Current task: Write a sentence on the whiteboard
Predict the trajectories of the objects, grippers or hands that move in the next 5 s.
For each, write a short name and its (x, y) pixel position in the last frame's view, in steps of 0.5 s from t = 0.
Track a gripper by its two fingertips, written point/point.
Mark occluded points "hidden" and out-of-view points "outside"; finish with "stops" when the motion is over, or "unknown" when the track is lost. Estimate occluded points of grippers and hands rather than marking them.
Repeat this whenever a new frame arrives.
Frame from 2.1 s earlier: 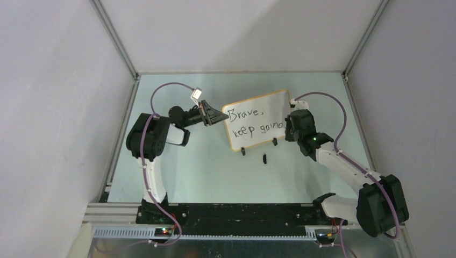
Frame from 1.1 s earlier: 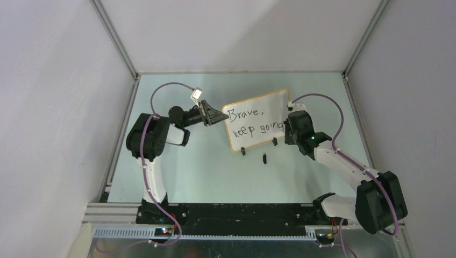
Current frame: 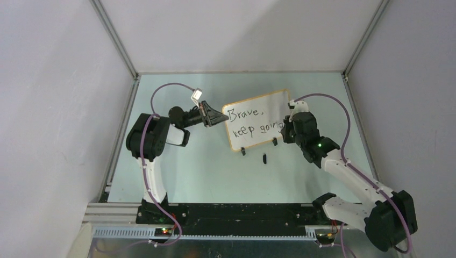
white marker pen: (284, 130) (282, 130) (287, 133) (296, 139) (306, 141) (315, 143) (319, 144) (320, 144) (320, 144) (320, 144) (303, 148)
black marker cap: (264, 159) (264, 159) (264, 159) (264, 159) (264, 159) (264, 159) (264, 159) (264, 159) (264, 159) (259, 161) (243, 153)
robot's left gripper: (228, 117)/(228, 117) (226, 120)/(228, 125) (213, 121)/(221, 125) (208, 139)/(224, 140) (188, 151)/(203, 143) (231, 145)/(247, 141) (257, 149)/(271, 148) (258, 155)/(269, 155) (262, 156)/(269, 156) (265, 156)/(265, 156) (252, 148)/(252, 148)
robot's right gripper: (283, 130)/(284, 130) (281, 129)/(282, 129) (285, 129)/(285, 129) (296, 139)/(296, 139) (305, 142)/(306, 142) (317, 144)/(317, 144) (320, 145)/(321, 145) (320, 145)/(320, 145) (320, 145)/(320, 145) (320, 145)/(321, 145) (312, 146)/(313, 146)

